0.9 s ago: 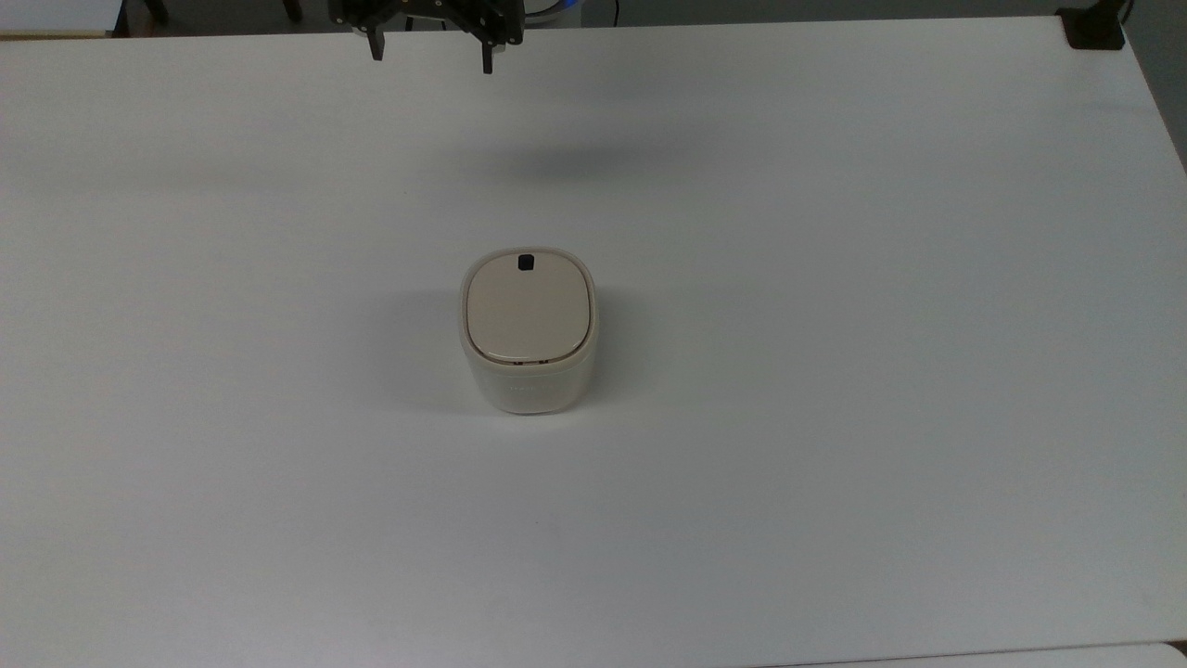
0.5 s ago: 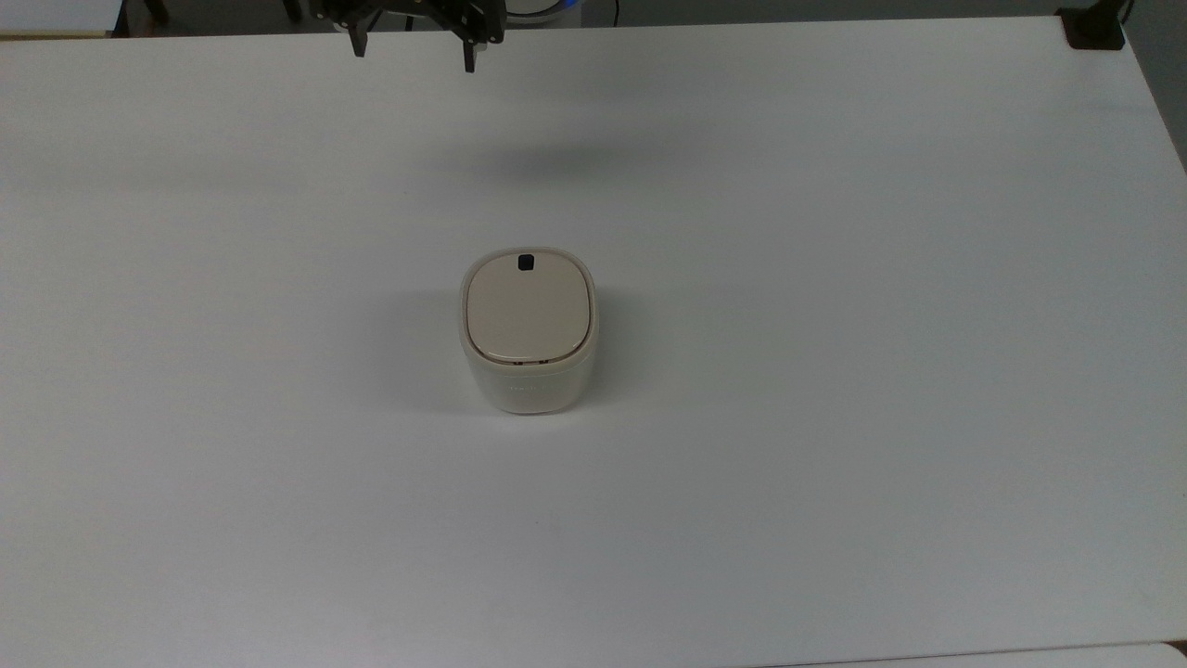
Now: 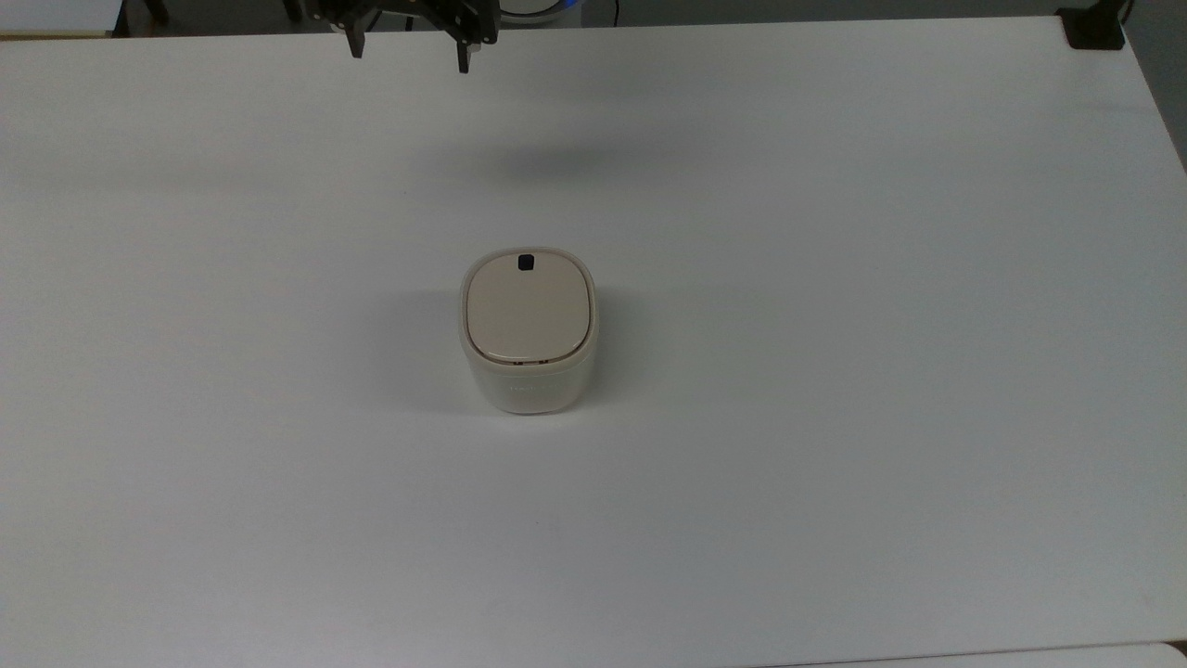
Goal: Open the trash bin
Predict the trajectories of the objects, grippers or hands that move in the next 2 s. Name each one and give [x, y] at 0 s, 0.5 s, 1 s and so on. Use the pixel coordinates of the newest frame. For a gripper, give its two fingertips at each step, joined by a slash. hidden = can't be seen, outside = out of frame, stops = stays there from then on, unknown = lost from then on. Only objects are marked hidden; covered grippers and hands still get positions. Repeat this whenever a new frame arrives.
gripper: [370, 61]/[464, 74] [462, 148]/[470, 148] [499, 243]/[500, 243] [531, 279]/[532, 279] [524, 257]/[529, 257]

